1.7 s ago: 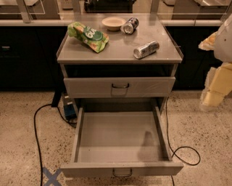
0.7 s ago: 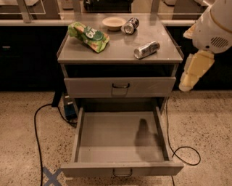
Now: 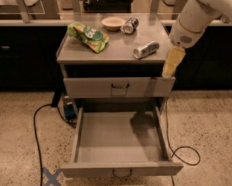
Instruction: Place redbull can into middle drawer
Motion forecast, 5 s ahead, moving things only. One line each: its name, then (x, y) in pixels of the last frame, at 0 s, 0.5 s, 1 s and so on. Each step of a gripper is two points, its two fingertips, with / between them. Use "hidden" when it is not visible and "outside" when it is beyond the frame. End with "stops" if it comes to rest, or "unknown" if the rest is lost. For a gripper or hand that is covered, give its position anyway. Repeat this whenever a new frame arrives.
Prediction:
robot gripper with yellow fingers: (166, 75)/(170, 37) (165, 71)/(169, 32) (163, 67)/(167, 27) (157, 64)/(160, 26) (151, 61)/(152, 26) (148, 60)/(147, 26) (149, 61)/(148, 28) (149, 63)/(148, 30) (149, 65)/(149, 33) (149, 67)/(148, 37) (147, 67)/(147, 37)

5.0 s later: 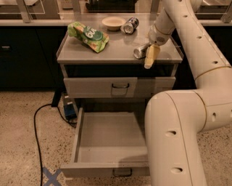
silver Red Bull can: (146, 50) (146, 50) (147, 51) (147, 52) (148, 53) (148, 49) (143, 40) (139, 26) (134, 13) (135, 15) (137, 22)
robot gripper with yellow fingers: (147, 67)/(147, 37) (147, 64)/(147, 35) (146, 63)/(146, 37) (145, 63)/(145, 42) (144, 62)/(143, 47) (143, 57)/(143, 42) (138, 48)/(138, 33) (134, 35)/(134, 19) (127, 24)/(129, 8) (128, 25)/(130, 9) (130, 32)/(133, 16)

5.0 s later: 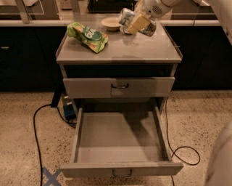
silver Red Bull can: (137, 22) (135, 42) (131, 52) (131, 59) (131, 78) (131, 99) (130, 111) (129, 113) (128, 119) (125, 129) (124, 135)
robot gripper with yellow fingers: (130, 32)/(133, 16) (128, 51)/(131, 35) (124, 61)/(127, 44) (124, 67)/(127, 51) (124, 85)/(127, 70) (124, 105)/(127, 91) (123, 117)/(127, 104) (123, 119)/(126, 107) (121, 124)/(124, 113) (119, 133)/(122, 124) (118, 138)/(121, 129)

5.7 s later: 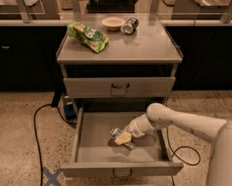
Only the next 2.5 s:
silver Red Bull can: (123, 139) (121, 145) (120, 147) (121, 143) stops
robot gripper with yellow fingers: (117, 142)/(121, 133) (115, 148)/(120, 140) (115, 150)/(119, 142) (116, 147)/(120, 139) stops

